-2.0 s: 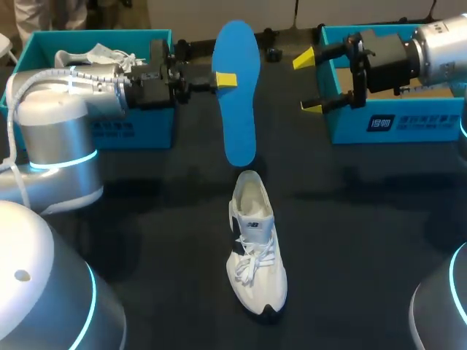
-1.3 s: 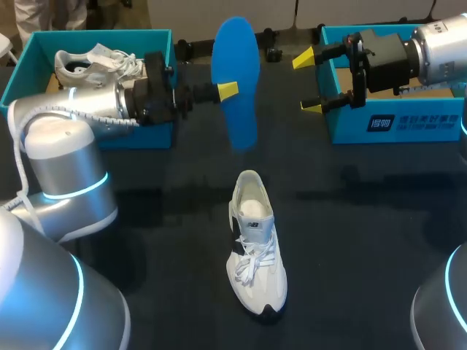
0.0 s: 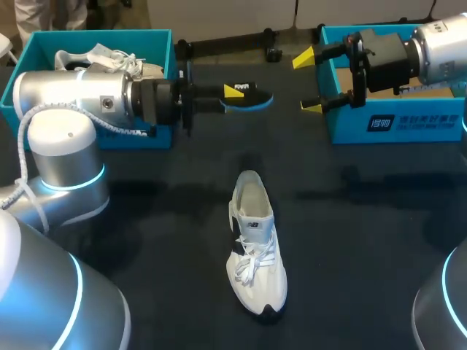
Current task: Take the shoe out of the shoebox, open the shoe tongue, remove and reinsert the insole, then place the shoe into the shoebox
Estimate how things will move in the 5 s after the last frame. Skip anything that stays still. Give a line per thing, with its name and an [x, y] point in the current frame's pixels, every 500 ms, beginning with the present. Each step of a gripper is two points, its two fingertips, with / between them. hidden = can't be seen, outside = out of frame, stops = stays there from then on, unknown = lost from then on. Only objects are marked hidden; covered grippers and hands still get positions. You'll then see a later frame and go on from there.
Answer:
black and blue insole: [247, 97] [246, 95] [249, 87] [251, 82] [252, 81] [253, 81] [253, 80] [256, 82] [259, 85] [264, 88] [268, 91]
robot's left gripper: [243, 97]/[243, 99] [243, 93]/[242, 95] [245, 86]/[245, 88] [246, 80]/[246, 82] [249, 80]/[249, 82] [249, 80]/[249, 82] [249, 80]/[249, 82] [252, 81]/[251, 83] [253, 81]/[252, 83] [251, 76]/[248, 89] [233, 73]/[216, 108]
robot's right gripper: [294, 68]/[301, 104] [294, 68]/[301, 104] [294, 68]/[301, 104] [280, 79]/[287, 112] [267, 78]/[275, 106] [261, 84]/[265, 99] [259, 85]/[261, 95] [258, 90]/[260, 98] [258, 93]/[258, 95] [259, 92]/[259, 93] [270, 103]/[270, 104]

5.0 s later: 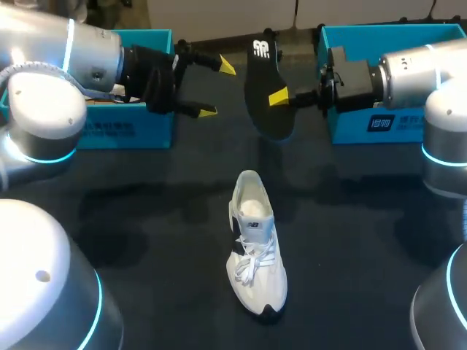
black and blue insole: [268, 91] [271, 95] [275, 99] [277, 100] [283, 106] [286, 119] [281, 125] [275, 131] [273, 133] [269, 136] [269, 139]
robot's left gripper: [233, 73]/[216, 108] [226, 84]/[206, 119] [219, 102]/[198, 140] [221, 101]/[198, 137] [222, 129]/[202, 166] [218, 142]/[203, 177] [215, 156]/[204, 190] [217, 176]/[205, 207] [218, 179]/[208, 210] [225, 190]/[216, 221] [226, 191]/[217, 222]
robot's right gripper: [270, 103]/[270, 104] [269, 105]/[269, 106] [277, 119]/[277, 120] [277, 120]/[277, 120] [286, 130]/[286, 130] [287, 142]/[287, 143] [282, 153]/[282, 152] [273, 155]/[273, 154] [271, 156]/[271, 156] [267, 159]/[266, 159] [266, 163]/[266, 163]

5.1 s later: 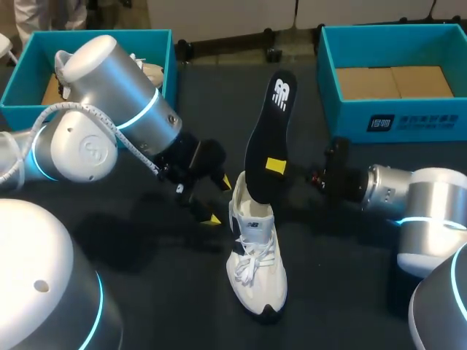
black and blue insole: [269, 140] [263, 141] [260, 140] [258, 143] [256, 147] [255, 154] [256, 163] [256, 170] [254, 173] [253, 175] [249, 173]
robot's right gripper: [267, 163]/[267, 163] [261, 163]/[261, 163] [257, 163]/[257, 163] [251, 167]/[251, 167] [254, 171]/[254, 170] [254, 177]/[254, 176] [254, 185]/[254, 185] [253, 195]/[253, 195] [253, 203]/[253, 202] [253, 203]/[253, 202] [249, 198]/[250, 197]

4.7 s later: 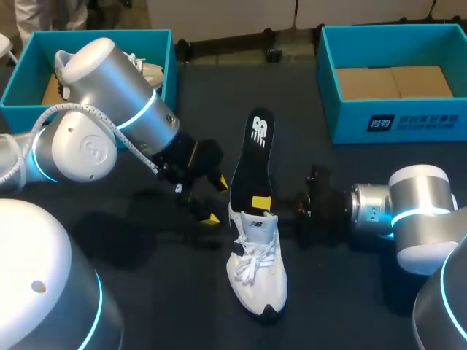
black and blue insole: [252, 176] [247, 171] [249, 171] [249, 173] [253, 182] [250, 179] [249, 179] [249, 179] [250, 182] [251, 187] [253, 193]
robot's right gripper: [252, 202]/[252, 200] [249, 195]/[249, 194] [250, 194]/[250, 192] [250, 192]/[250, 192] [254, 201]/[254, 201] [252, 198]/[252, 195] [248, 193]/[249, 189] [242, 184]/[243, 181] [243, 185]/[244, 184] [250, 199]/[250, 198] [247, 200]/[247, 197]

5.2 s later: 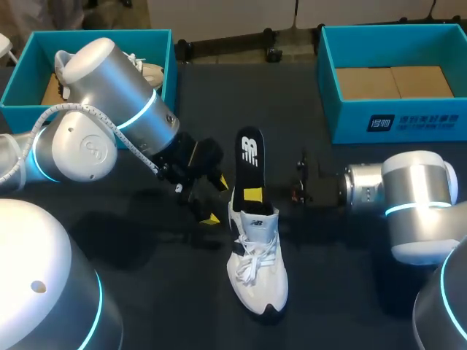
black and blue insole: [253, 195] [253, 195] [255, 206] [254, 215] [255, 217] [255, 218] [256, 233] [255, 233] [256, 233] [258, 244] [255, 244]
robot's right gripper: [244, 196]/[245, 192] [239, 185]/[239, 183] [243, 192]/[243, 192] [240, 205]/[240, 205] [236, 196]/[237, 193] [241, 190]/[241, 190] [241, 207]/[241, 207] [236, 201]/[238, 199] [241, 192]/[242, 191] [245, 206]/[245, 206] [238, 205]/[240, 204]

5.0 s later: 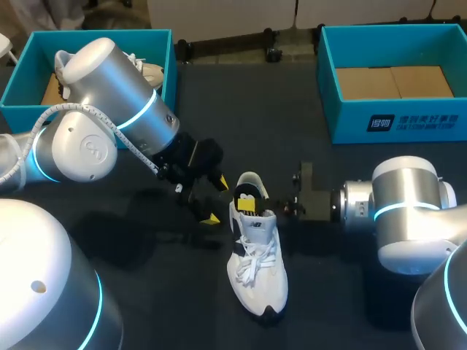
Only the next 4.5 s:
robot's right gripper: [238, 205]/[240, 204] [237, 195]/[240, 194] [241, 205]/[242, 205] [234, 200]/[238, 198] [233, 190]/[237, 189] [239, 196]/[239, 196] [232, 190]/[237, 188] [235, 183]/[241, 181] [251, 177]/[263, 174] [260, 171]/[273, 172]

